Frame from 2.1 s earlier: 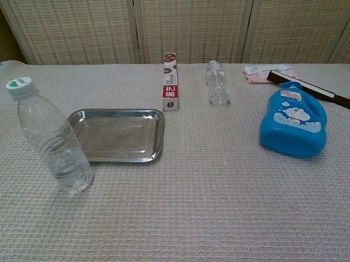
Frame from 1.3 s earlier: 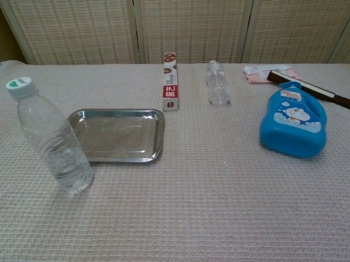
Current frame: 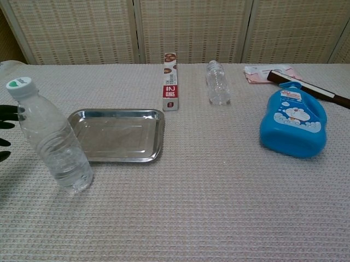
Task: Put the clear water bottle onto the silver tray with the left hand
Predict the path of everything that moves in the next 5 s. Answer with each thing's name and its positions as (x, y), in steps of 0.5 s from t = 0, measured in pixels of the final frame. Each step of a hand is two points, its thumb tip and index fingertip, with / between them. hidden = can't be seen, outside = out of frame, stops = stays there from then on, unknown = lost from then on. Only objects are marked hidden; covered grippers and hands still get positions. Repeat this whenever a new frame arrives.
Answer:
clear water bottle with white and green cap: (52, 139) (52, 139) (54, 138) (62, 137) (60, 132) (33, 101) (14, 64) (14, 53) (5, 51) (17, 56) (19, 37)
left hand: (10, 153)/(25, 110) (22, 147)/(37, 104) (46, 149)/(58, 105) (66, 145)/(76, 103) (69, 134)/(80, 107) (44, 108)/(50, 89) (19, 64)/(26, 50) (13, 39)/(18, 28) (3, 43)/(6, 30) (10, 35)/(16, 26) (18, 15)/(23, 9)

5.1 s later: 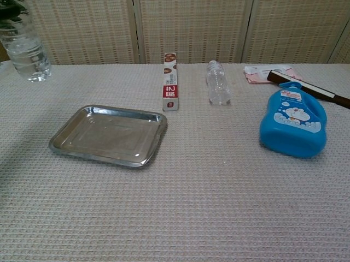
clear water bottle with white and green cap: (19, 32) (22, 49) (16, 49) (19, 38) (37, 59) (62, 84) (65, 90) (63, 92) (72, 99) stops
left hand: (20, 10)/(25, 4) (29, 35)/(32, 25) (25, 35)/(28, 26) (28, 29)/(31, 17) (45, 49)/(48, 39) (71, 78)/(73, 67) (74, 84)/(74, 73) (73, 85)/(70, 75) (81, 92)/(79, 82) (84, 99)/(75, 80) (85, 104)/(73, 75)

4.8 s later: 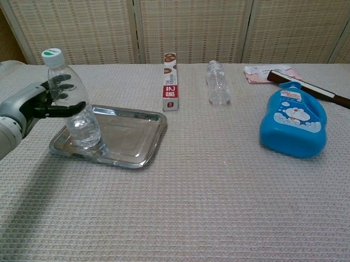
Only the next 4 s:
clear water bottle with white and green cap: (73, 101) (74, 100) (79, 103) (79, 105) (73, 107) stops
left hand: (85, 104)/(71, 76) (85, 105)/(77, 74) (88, 105)/(81, 75) (90, 108)/(86, 77) (90, 104)/(85, 76) (86, 101)/(81, 71) (83, 86)/(81, 56) (80, 66)/(80, 35) (56, 35)/(57, 7)

